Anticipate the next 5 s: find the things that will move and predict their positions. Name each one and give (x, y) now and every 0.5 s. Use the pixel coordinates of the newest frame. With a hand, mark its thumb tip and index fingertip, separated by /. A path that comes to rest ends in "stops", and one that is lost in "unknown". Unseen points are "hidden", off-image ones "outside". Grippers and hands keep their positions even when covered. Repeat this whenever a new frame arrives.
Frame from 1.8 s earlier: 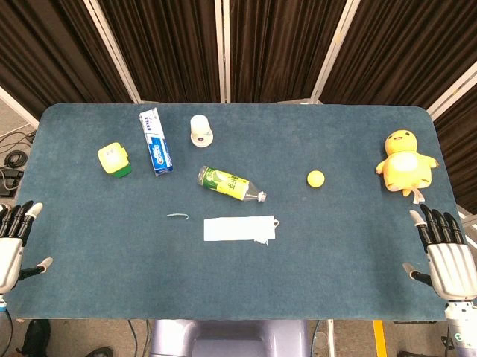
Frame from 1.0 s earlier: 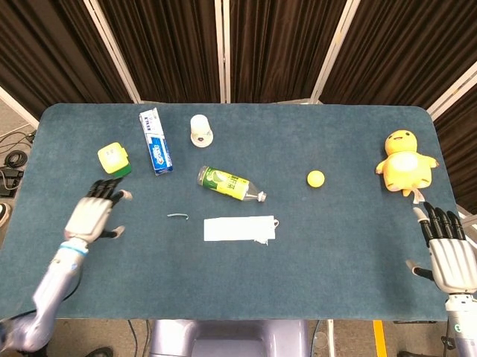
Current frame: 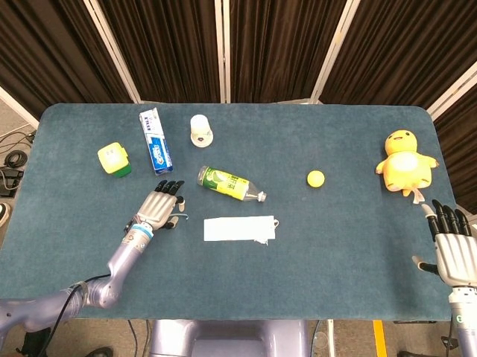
small pale blue strip: (178, 216) (178, 216) (192, 216) (210, 217) (226, 220) hidden (231, 222) stops
left robot hand: (176, 218)/(182, 208) (176, 215)/(180, 213) (190, 214)/(195, 210) (209, 216)/(216, 209) (228, 221)/(239, 212) (236, 225)/(263, 196) (222, 213)/(249, 174) (136, 207)/(142, 155) (83, 227)/(78, 171) (72, 230)/(64, 174) (72, 229)/(64, 173)
right robot hand: (414, 258)/(423, 205) (415, 258)/(424, 205) (416, 257)/(426, 204) (418, 257)/(429, 204) (420, 256)/(432, 203) (421, 256)/(434, 203) (419, 257)/(429, 204) (388, 251)/(387, 201) (324, 238)/(306, 206) (261, 237)/(247, 221) (244, 237)/(233, 227)

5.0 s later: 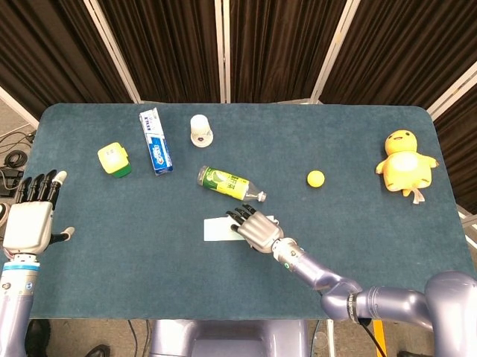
small pale blue strip: (231, 222) (232, 222) (235, 223) (240, 225) (243, 226) (240, 229) (237, 231) stops
right robot hand: (244, 237)/(233, 227) (247, 236)/(236, 227) (250, 237)/(240, 229) (253, 238)/(244, 230) (255, 239)/(246, 230) (252, 241)/(243, 234) (248, 243)/(238, 236) (247, 243)/(237, 236) (248, 242)/(238, 235) (252, 241)/(242, 230) (278, 237)/(265, 208)

